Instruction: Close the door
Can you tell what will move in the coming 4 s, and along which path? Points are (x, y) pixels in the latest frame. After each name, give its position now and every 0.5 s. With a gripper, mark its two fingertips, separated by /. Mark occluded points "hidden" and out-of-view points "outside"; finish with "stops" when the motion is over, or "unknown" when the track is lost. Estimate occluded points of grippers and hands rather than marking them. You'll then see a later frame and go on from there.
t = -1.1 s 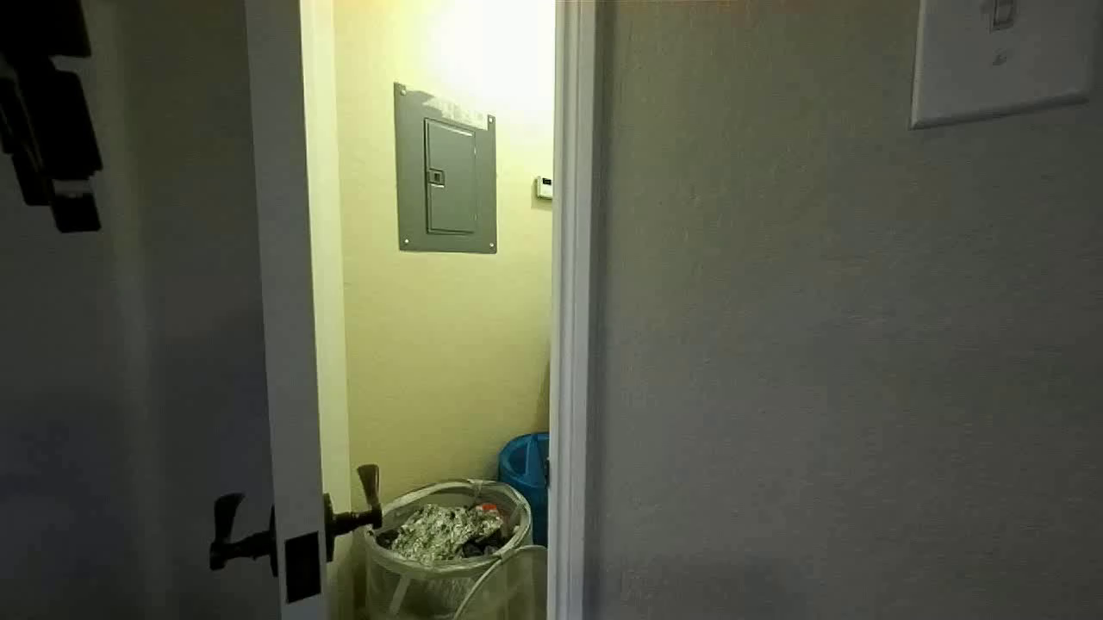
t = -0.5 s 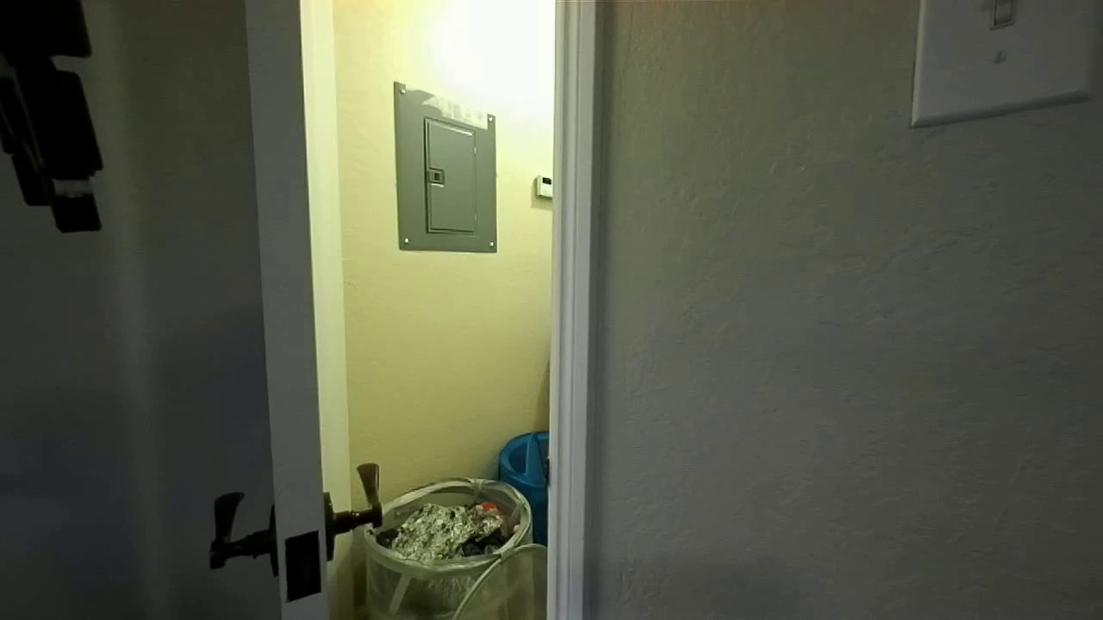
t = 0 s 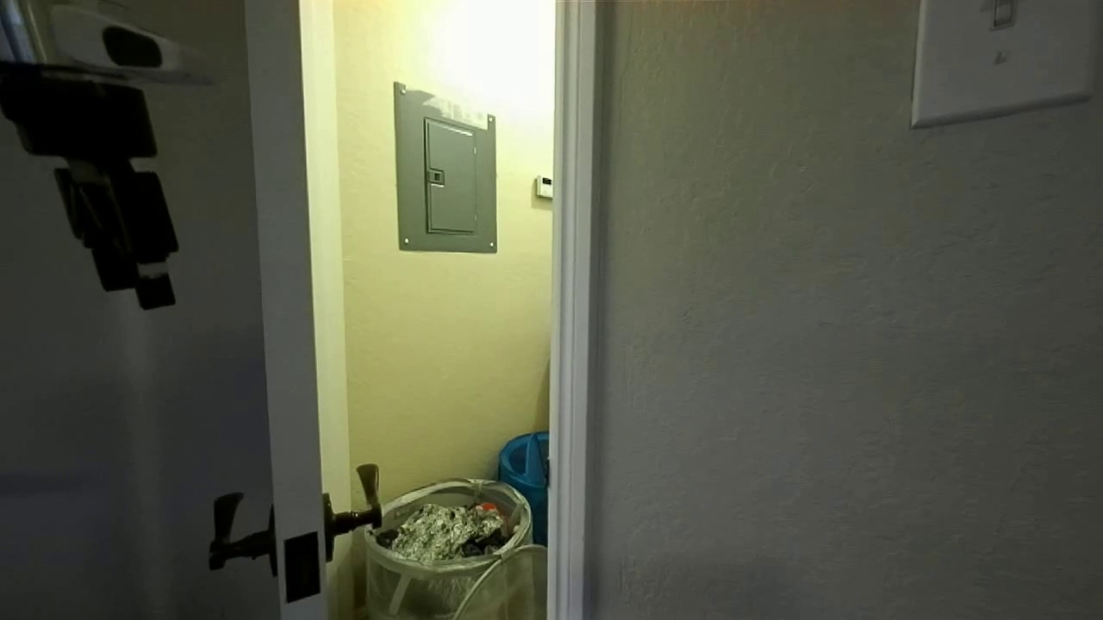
white door with dark handle: (288, 310) (288, 310) (299, 310) (329, 310) (370, 310) (400, 308) (405, 308) stops
black robot gripper: (162, 303)/(150, 305) (225, 334)/(213, 335) (263, 326)/(251, 328) (322, 318)/(310, 321) (398, 310)/(388, 313) (455, 302)/(444, 305) (461, 305)/(450, 308) stops

